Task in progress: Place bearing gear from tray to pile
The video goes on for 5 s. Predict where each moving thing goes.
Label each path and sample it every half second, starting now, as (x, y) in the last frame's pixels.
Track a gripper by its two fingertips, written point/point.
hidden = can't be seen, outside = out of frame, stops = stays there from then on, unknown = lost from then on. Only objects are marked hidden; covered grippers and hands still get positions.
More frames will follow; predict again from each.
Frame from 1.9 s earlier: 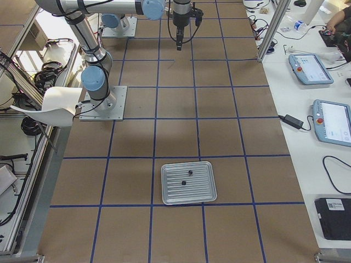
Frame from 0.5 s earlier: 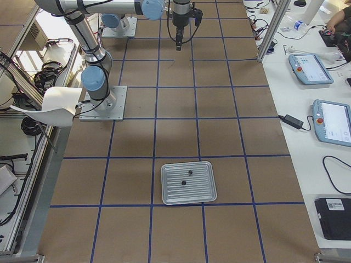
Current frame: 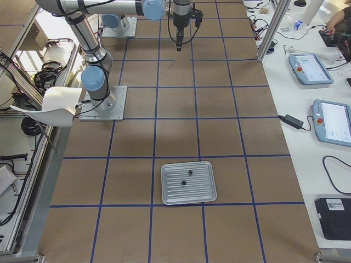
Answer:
robot's right gripper: (180, 40)/(179, 50) (183, 47)/(181, 58) (187, 62)/(188, 74) (192, 93)/(197, 106) (196, 122)/(205, 136) (198, 142)/(210, 156) (196, 156)/(207, 170) (192, 163)/(202, 176) (189, 167)/(198, 179) (190, 170)/(195, 178) (189, 171)/(194, 177)

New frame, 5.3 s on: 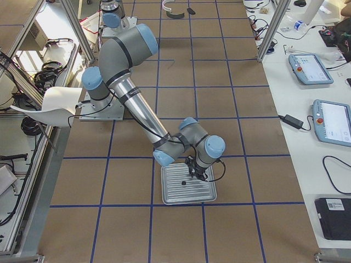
small black bearing gear: (190, 173) (191, 174) (195, 162) (206, 128) (209, 95) (200, 65) (189, 59) (183, 56) stops
robot's left gripper: outside outside outside outside outside outside outside outside outside (185, 0)/(185, 7) (184, 24)/(184, 31)
robot's right gripper: (190, 172)/(193, 176) (189, 174)/(191, 178) (190, 168)/(193, 171) (204, 133)/(207, 137) (210, 92)/(212, 96) (201, 64)/(201, 67) (189, 55)/(189, 58) (181, 53)/(181, 56) (180, 50)/(180, 55) (190, 52)/(190, 60) (199, 72)/(200, 82)

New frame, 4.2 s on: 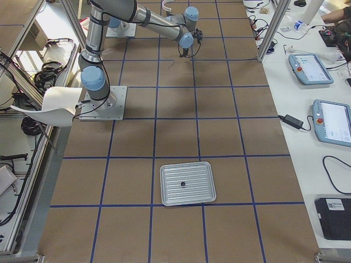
small black bearing gear: (180, 55) (180, 55) (180, 55) (180, 55) (181, 55) (183, 52) (186, 50) (185, 37) (182, 20) (180, 7) hidden
small black bearing gear: (183, 184) (183, 184) (183, 184) (183, 184) (183, 184) (183, 184) (183, 184) (185, 182) (187, 179) (191, 168) (197, 129)
robot's left gripper: outside (185, 12)/(186, 19) (182, 33)/(183, 41) (180, 47)/(181, 55) (180, 51)/(181, 59) (180, 55)/(181, 58) (185, 50)/(186, 52) (188, 34)/(189, 36) (185, 17)/(185, 19) (180, 6)/(179, 7) (178, 2)/(177, 4)
robot's right gripper: (183, 48)/(183, 56) (195, 59)/(196, 68) (200, 89)/(202, 100) (194, 123)/(197, 136) (185, 156)/(189, 170) (183, 177)/(188, 191) (182, 179)/(186, 192) (182, 179)/(185, 190) (182, 182)/(183, 187) (190, 162)/(191, 166) (197, 120)/(197, 123)

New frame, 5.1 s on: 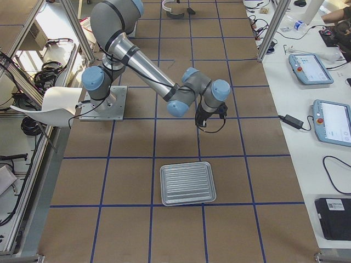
small black bearing gear: (197, 124) (191, 100) (185, 77) (178, 53) (178, 53) (178, 53) (178, 53) (178, 53) (178, 53) (178, 53) hidden
robot's left gripper: (178, 2)/(177, 4) outside/(178, 4) (182, 1)/(180, 7) (184, 2)/(183, 8) outside/(186, 2) outside (184, 9)/(185, 17) (178, 35)/(180, 43) (177, 46)/(178, 54) (178, 50)/(178, 56) (179, 51)/(180, 53)
robot's right gripper: (196, 114)/(196, 118) (192, 78)/(192, 81) (183, 55)/(182, 58) (179, 50)/(178, 53) (185, 47)/(181, 56) (191, 52)/(188, 62) (188, 55)/(186, 66) (183, 42)/(181, 54) (184, 39)/(182, 51) stops

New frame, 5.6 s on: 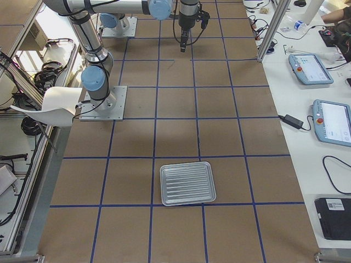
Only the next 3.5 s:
robot's left gripper: (182, 30)/(182, 32) (177, 12)/(177, 14) (175, 4)/(174, 6) (174, 4)/(174, 6) (174, 3)/(173, 7) outside/(175, 2) outside outside

